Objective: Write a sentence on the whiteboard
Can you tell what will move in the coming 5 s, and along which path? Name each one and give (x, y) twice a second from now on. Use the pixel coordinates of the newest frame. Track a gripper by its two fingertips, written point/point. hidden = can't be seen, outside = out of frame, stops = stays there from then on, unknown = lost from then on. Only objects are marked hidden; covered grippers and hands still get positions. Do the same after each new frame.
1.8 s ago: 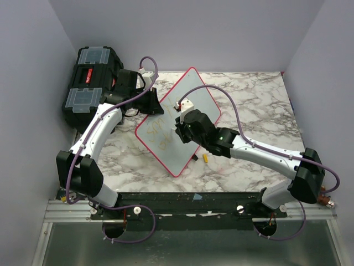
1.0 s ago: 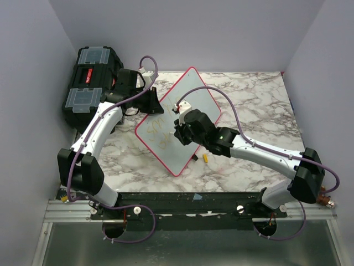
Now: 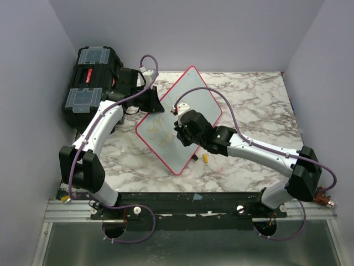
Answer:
white marker with yellow ink: (180, 135) (179, 132) (180, 129) (179, 129) (178, 127) (179, 128) (181, 130) (183, 131) (183, 128) (182, 126) (181, 125)
robot's right gripper: (178, 135)/(179, 134) (178, 134)/(179, 133) (178, 130)/(180, 129) (178, 130)/(179, 129) (175, 128)/(176, 127) (175, 127)/(176, 127) (179, 130)/(180, 130) (181, 132)/(182, 132) (182, 127)/(183, 127) (180, 125)/(181, 124) (179, 124)/(180, 123)

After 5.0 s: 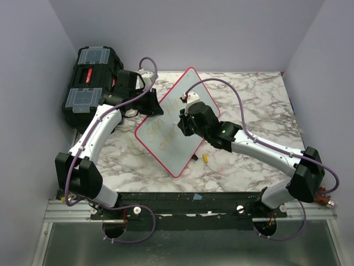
white marker with yellow ink: (181, 125) (183, 127) (183, 127) (183, 123) (184, 124) (186, 129) (189, 134) (183, 132) (200, 113) (199, 112) (193, 115)
robot's right gripper: (179, 124)/(180, 123) (180, 127)/(182, 126) (181, 126)/(182, 126) (181, 121)/(182, 120) (181, 122)/(182, 122) (184, 129)/(185, 128) (186, 135)/(187, 134) (182, 130)/(183, 129) (198, 111)/(200, 110) (197, 113)/(198, 112) (192, 114)/(193, 114)

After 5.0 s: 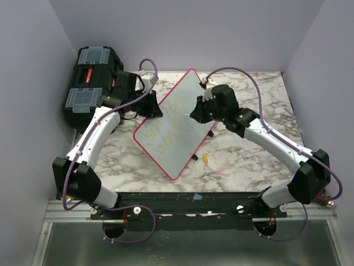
robot's right gripper: (192, 114)/(193, 114) (188, 111)/(189, 111) (190, 117)/(191, 116) (192, 123)/(193, 123) (192, 111)/(193, 111) (192, 108)/(193, 108) (191, 110)/(192, 110) (190, 112)/(191, 112) (190, 116)/(191, 116) (190, 117)/(191, 117) (194, 116)/(195, 116)

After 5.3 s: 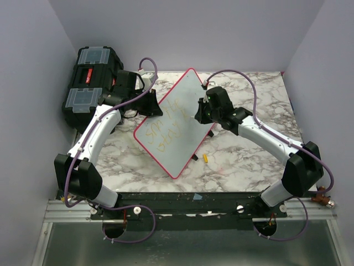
white marker with yellow ink: (198, 117) (199, 114) (197, 110) (196, 111) (198, 116) (199, 118) (197, 111) (194, 108) (192, 108) (194, 107) (197, 106)
robot's right gripper: (196, 117)/(198, 116) (198, 114)/(200, 113) (194, 109)/(196, 109) (193, 109)/(194, 109) (196, 118)/(197, 118) (198, 118)/(199, 118) (195, 108)/(196, 108) (191, 108)/(192, 108) (190, 108)/(192, 108) (192, 107)/(193, 107) (196, 104)/(197, 104)

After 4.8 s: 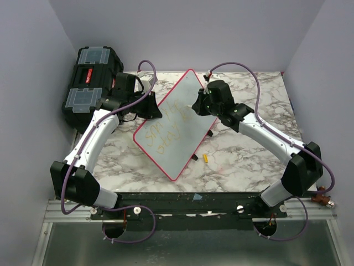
white marker with yellow ink: (195, 107) (198, 105) (197, 107) (198, 110) (198, 110) (197, 106) (197, 106) (200, 108) (202, 108) (203, 105) (207, 101)
robot's right gripper: (194, 106)/(195, 106) (196, 104)/(197, 104) (195, 107)/(196, 107) (196, 111)/(197, 111) (196, 112)/(198, 111) (194, 105)/(195, 105) (194, 103)/(195, 103) (196, 105)/(197, 105) (199, 110)/(200, 110) (202, 104)/(203, 104) (206, 100)/(207, 100)

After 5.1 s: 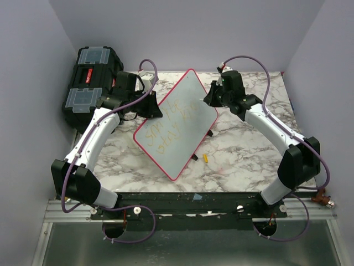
white marker with yellow ink: (207, 100) (205, 97) (204, 97) (203, 99) (204, 105) (204, 103) (204, 100) (203, 95) (202, 93) (203, 98) (204, 102)
robot's right gripper: (205, 100)/(206, 100) (204, 97)/(205, 97) (202, 97)/(204, 97) (200, 98)/(201, 98) (201, 105)/(202, 105) (202, 105)/(203, 105) (202, 100)/(203, 100) (200, 94)/(201, 94) (199, 92)/(200, 92) (200, 99)/(201, 99) (202, 102)/(203, 102)

